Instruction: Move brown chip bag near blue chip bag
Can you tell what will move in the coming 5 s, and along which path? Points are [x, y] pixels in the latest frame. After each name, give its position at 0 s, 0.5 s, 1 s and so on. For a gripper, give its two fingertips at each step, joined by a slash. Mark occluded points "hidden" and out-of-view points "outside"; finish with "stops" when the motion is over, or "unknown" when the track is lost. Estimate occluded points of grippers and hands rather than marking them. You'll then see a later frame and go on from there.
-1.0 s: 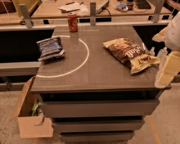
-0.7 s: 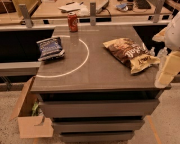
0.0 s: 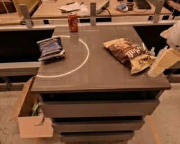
brown chip bag: [130, 54] [130, 54] [130, 54] [130, 54] [129, 51] [130, 49] stops
robot gripper: [151, 74]/[161, 34] [146, 68]/[165, 38] [141, 65]/[161, 40] [138, 64]/[154, 44] [134, 63]/[146, 47] [136, 50]/[139, 44] [131, 41]/[132, 39] [134, 42]/[135, 40] [138, 49]/[141, 44] [131, 59]/[147, 41] [129, 63]/[147, 41]

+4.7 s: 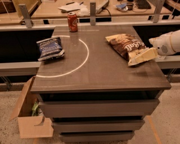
brown chip bag: [130, 49] [130, 49] [128, 49] [124, 47] [113, 45] [102, 43] [94, 43] [86, 42] [83, 44] [82, 47] [83, 48]
blue chip bag: [51, 49] [51, 49] [51, 49] [51, 49] [51, 49] [51, 49] [51, 49] [50, 49] [48, 50] [45, 50] [45, 50]
robot gripper: [130, 62]/[149, 40] [129, 63]/[146, 42] [128, 62]/[142, 43] [125, 59]/[137, 43] [119, 53]/[126, 41] [112, 47]/[115, 38] [103, 45]/[107, 36] [96, 43]/[99, 35] [91, 44]/[94, 35] [89, 47]/[90, 33] [94, 52]/[99, 26]

